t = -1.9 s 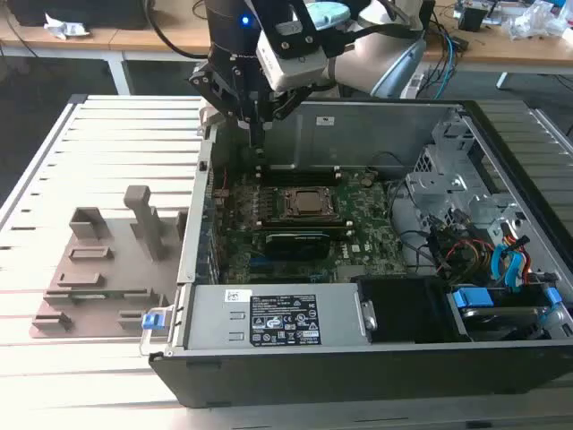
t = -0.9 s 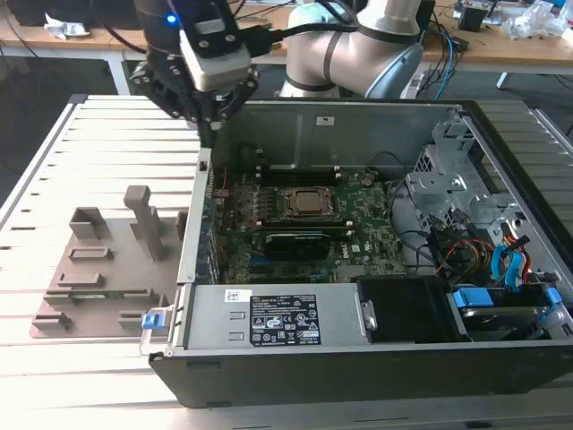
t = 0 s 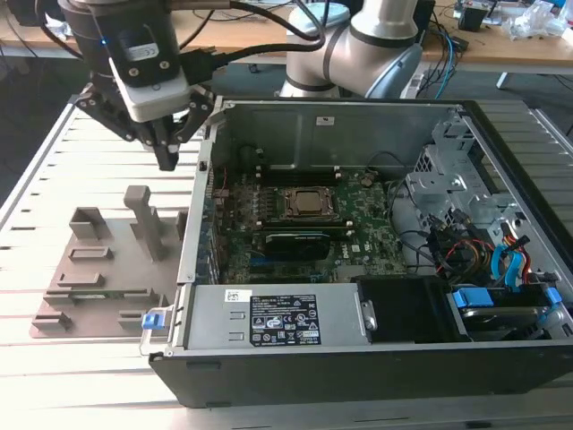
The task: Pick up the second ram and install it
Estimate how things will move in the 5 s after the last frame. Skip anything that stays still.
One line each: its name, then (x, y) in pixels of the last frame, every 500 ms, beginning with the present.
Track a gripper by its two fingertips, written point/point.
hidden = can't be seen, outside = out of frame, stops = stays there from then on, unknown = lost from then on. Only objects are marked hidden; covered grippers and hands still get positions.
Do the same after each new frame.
gripper: (170, 166)/(170, 166) (158, 173)/(157, 173) (153, 187)/(153, 187) (143, 207)/(143, 207) (121, 218)/(120, 217) (100, 225)/(99, 225) (98, 235)/(97, 235) (97, 246)/(97, 246) (96, 257)/(95, 257) (96, 270)/(96, 270) (97, 279)/(96, 279)

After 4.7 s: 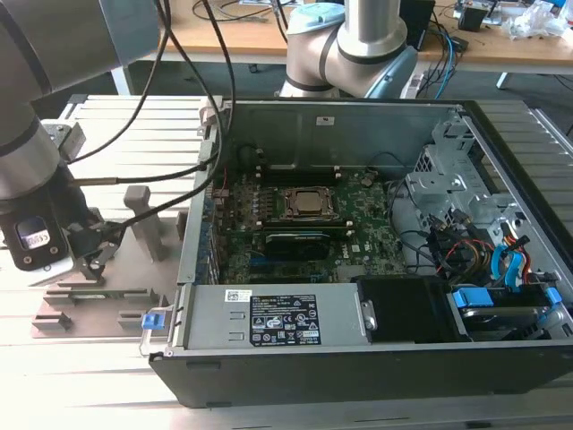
gripper: (97, 274)/(96, 274) (97, 281)/(97, 281) (97, 282)/(97, 282) (97, 282)/(97, 282) (97, 287)/(96, 286) stops

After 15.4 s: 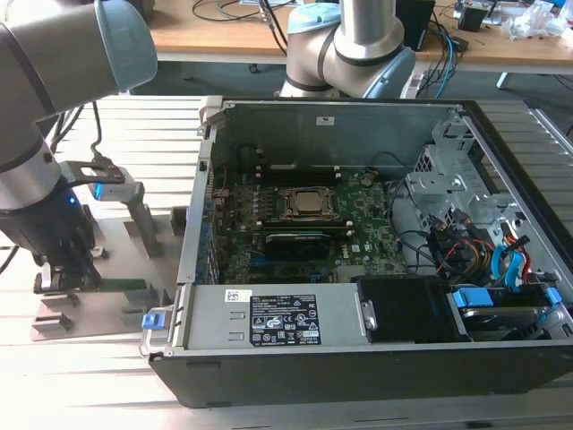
green RAM stick: (93, 286) (90, 282) (83, 273) (71, 256) (61, 243) (49, 224) (37, 206) (24, 189) (22, 179) (42, 179) (80, 178)
gripper: (92, 284)/(92, 287) (90, 281)/(90, 284) (85, 273)/(84, 276) (73, 256)/(72, 259) (65, 243)/(64, 247) (57, 228)/(56, 230) (37, 199)/(36, 202) (27, 185)/(25, 187) (20, 176)/(19, 178) (45, 176)/(44, 178) (81, 176)/(80, 179)

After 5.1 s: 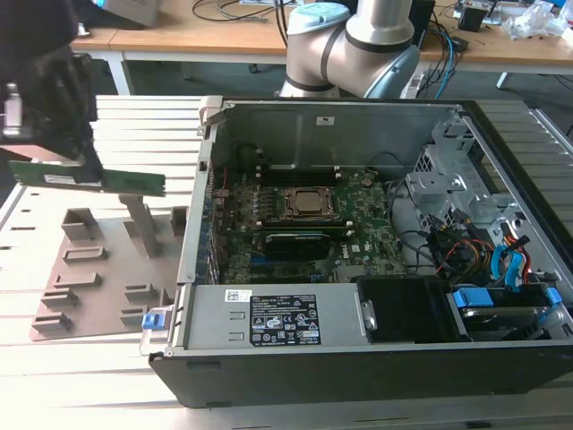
green RAM stick: (88, 178) (141, 181) (186, 183) (218, 186) (249, 190) (293, 191) (318, 191) (334, 187) (346, 183) stops
gripper: (86, 177)/(85, 179) (146, 177)/(146, 179) (188, 182)/(187, 184) (222, 188)/(222, 190) (251, 190)/(251, 192) (291, 190)/(292, 192) (321, 190)/(321, 192) (326, 185)/(327, 187) (346, 181)/(346, 183) stops

